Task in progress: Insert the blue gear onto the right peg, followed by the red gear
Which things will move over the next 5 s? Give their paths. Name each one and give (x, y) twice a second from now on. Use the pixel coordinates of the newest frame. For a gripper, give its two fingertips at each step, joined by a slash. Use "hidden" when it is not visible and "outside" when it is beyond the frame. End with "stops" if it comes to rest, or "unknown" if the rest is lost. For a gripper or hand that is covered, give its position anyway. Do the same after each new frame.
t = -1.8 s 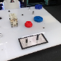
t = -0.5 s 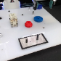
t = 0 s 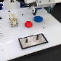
blue gear: (38, 19) (38, 19) (38, 19) (39, 19) (39, 19) (39, 19) (40, 19) (41, 17) (43, 16) (43, 18) (42, 24)
robot gripper: (35, 15)/(49, 13) (33, 21)/(46, 19) (33, 20)/(46, 18) (34, 20)/(46, 18) (34, 20)/(46, 18) (34, 20)/(45, 18) (36, 20)/(45, 18) (36, 18)/(46, 17) (37, 17)/(48, 15) (36, 19)/(48, 17) (35, 25)/(48, 23)

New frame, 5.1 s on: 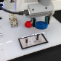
blue gear: (41, 25) (40, 29) (39, 33) (39, 32) (38, 33) (37, 32) (37, 32) (36, 34) (37, 34) (37, 34) (40, 33)
robot gripper: (34, 27)/(48, 24) (33, 31)/(47, 28) (32, 35)/(45, 32) (32, 34)/(45, 31) (31, 34)/(45, 32) (30, 33)/(44, 31) (29, 34)/(43, 31) (29, 35)/(43, 33) (30, 35)/(43, 33) (30, 36)/(44, 33) (33, 35)/(47, 32)

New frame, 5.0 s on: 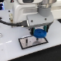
blue gear: (40, 33) (39, 34) (39, 34) (39, 33) (39, 35) (38, 37) (38, 38) (37, 39) stops
robot gripper: (33, 35)/(47, 32) (32, 36)/(46, 33) (32, 35)/(46, 33) (32, 34)/(46, 31) (32, 36)/(45, 33) (31, 38)/(45, 35) (30, 39)/(45, 37) (29, 37)/(46, 34) (29, 31)/(47, 28) (27, 29)/(44, 26) (24, 26)/(40, 23)

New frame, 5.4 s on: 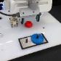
red gear: (29, 24) (29, 24) (29, 24) (29, 24) (29, 24) (29, 23) (30, 22) (32, 22) (34, 22) (36, 25) (37, 30)
robot gripper: (22, 24)/(38, 21) (22, 25)/(37, 23) (21, 26)/(36, 24) (22, 26)/(35, 24) (23, 27)/(34, 25) (25, 26)/(33, 25) (26, 24)/(34, 23) (27, 24)/(36, 23) (29, 25)/(39, 24) (31, 28)/(41, 27) (32, 33)/(43, 31)

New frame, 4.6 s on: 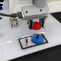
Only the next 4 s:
red gear: (37, 26) (38, 31) (37, 33) (38, 33) (38, 33) (38, 33) (38, 34) stops
robot gripper: (31, 29)/(42, 27) (32, 34)/(43, 32) (32, 36)/(42, 34) (33, 36)/(43, 34) (33, 36)/(43, 34) (33, 36)/(43, 34) (33, 37)/(43, 34) stops

